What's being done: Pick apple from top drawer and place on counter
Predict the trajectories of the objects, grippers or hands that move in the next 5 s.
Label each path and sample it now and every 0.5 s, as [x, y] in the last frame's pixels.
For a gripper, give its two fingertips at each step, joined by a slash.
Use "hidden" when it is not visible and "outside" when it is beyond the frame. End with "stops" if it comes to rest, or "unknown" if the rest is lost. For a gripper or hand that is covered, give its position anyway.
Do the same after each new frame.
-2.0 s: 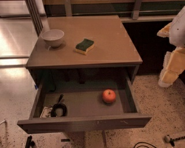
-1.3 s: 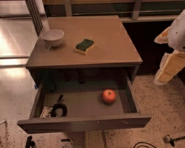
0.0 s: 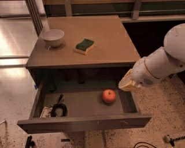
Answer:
robot gripper: [119, 88]/[119, 85] [120, 88]/[120, 86] [120, 89]/[120, 87] [116, 92]/[116, 89] [113, 95]/[113, 92] [111, 99]/[112, 91] [112, 109]/[114, 83] [111, 111]/[113, 80] [108, 111]/[111, 81] [106, 110]/[109, 82] [104, 108]/[108, 85]

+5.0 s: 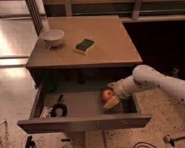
red apple: [109, 96] [108, 97] [109, 97] [105, 88] [99, 70] [99, 69] [101, 64] [102, 58] [102, 52] stops
robot gripper: [104, 108]/[108, 85] [103, 104]/[105, 89] [103, 103]/[105, 90] [98, 94]/[101, 80] [91, 75]/[95, 62] [91, 74]/[95, 62] [93, 69]/[97, 57] [94, 62]/[98, 51] [94, 56]/[99, 45] [94, 54]/[98, 44] [94, 53]/[99, 44]

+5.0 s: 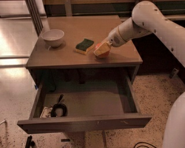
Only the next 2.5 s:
robot gripper: [94, 53]/[99, 44] [94, 53]/[98, 43] [94, 53]/[98, 43] [94, 54]/[99, 43] [94, 58]/[102, 43] [94, 53]/[105, 38]

